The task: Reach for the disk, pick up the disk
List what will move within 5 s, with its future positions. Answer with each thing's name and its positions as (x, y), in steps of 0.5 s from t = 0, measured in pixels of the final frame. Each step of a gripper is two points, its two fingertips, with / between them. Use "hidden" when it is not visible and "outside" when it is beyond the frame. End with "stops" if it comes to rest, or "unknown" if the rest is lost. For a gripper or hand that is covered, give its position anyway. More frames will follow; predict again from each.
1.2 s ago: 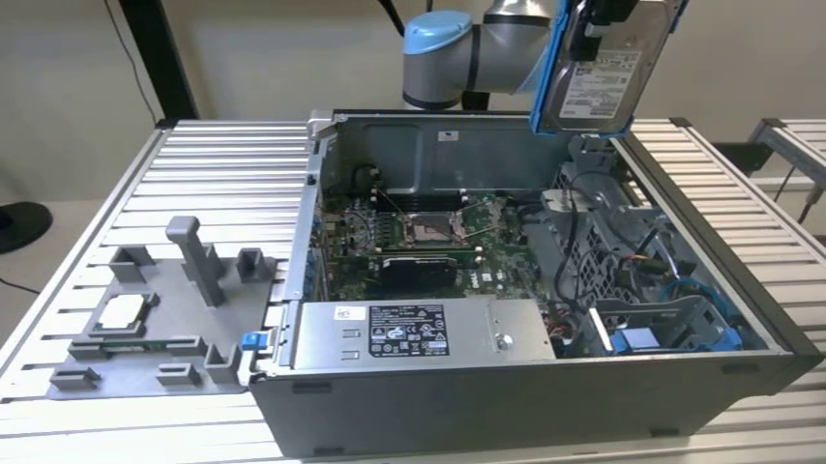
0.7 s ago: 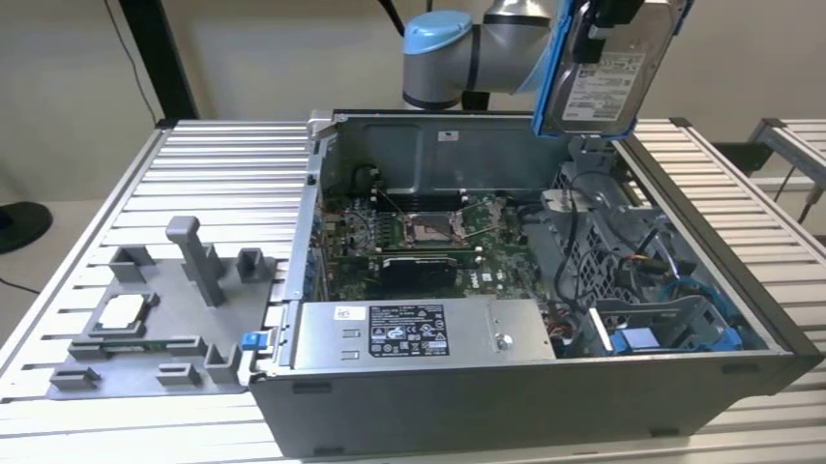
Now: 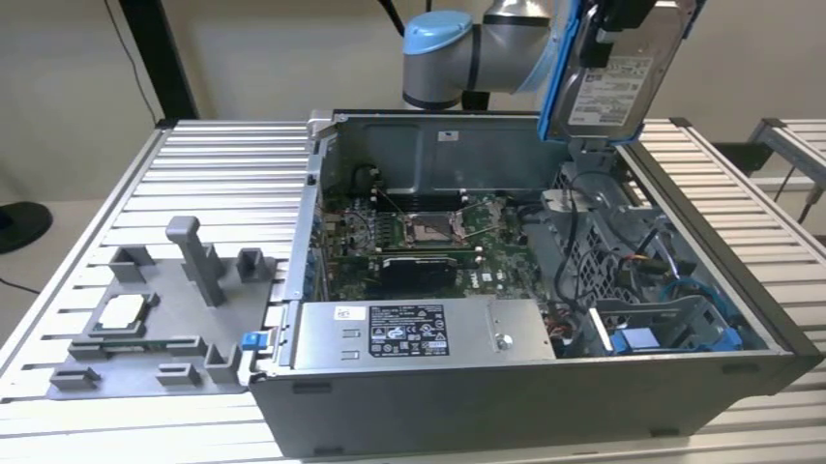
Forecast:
hard disk in blue caddy: (613, 68) (618, 70) (623, 72) (627, 74) (632, 75) (637, 77) (641, 79) (646, 81) (650, 82) (657, 86) (663, 87)
robot gripper: (594, 64)/(590, 58) (599, 66)/(595, 60) (603, 68)/(599, 61) (608, 70)/(604, 63) (613, 72)/(609, 65) (618, 73)/(614, 67) (623, 75)/(619, 69) (628, 77)/(624, 70) (632, 79)/(627, 72) (639, 82)/(634, 75) (645, 84)/(640, 77)

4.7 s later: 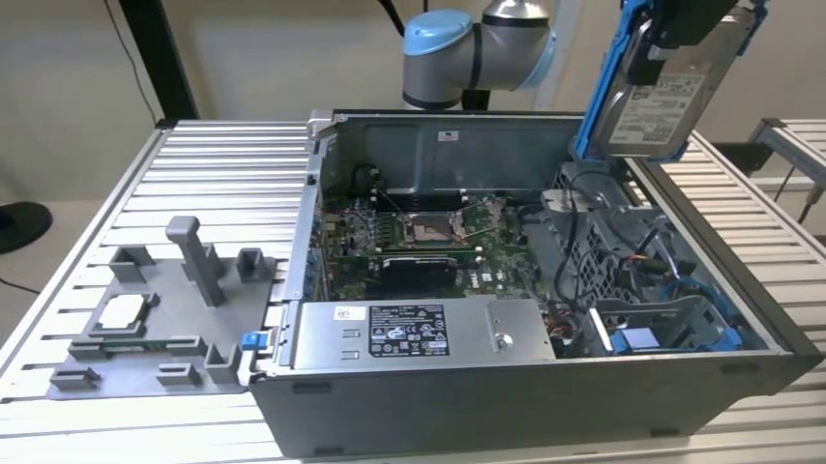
hard disk in blue caddy: (659, 86) (666, 88) (672, 91) (678, 94) (687, 100) (696, 111) (704, 123) (713, 137) (724, 154) (736, 171) (747, 188)
robot gripper: (641, 82)/(636, 76) (648, 85)/(643, 78) (653, 87)/(648, 80) (658, 90)/(653, 82) (665, 97)/(660, 90) (672, 108)/(667, 101) (680, 121)/(674, 113) (689, 137)/(683, 127) (703, 157)/(696, 146) (717, 177)/(709, 165) (731, 197)/(721, 184)

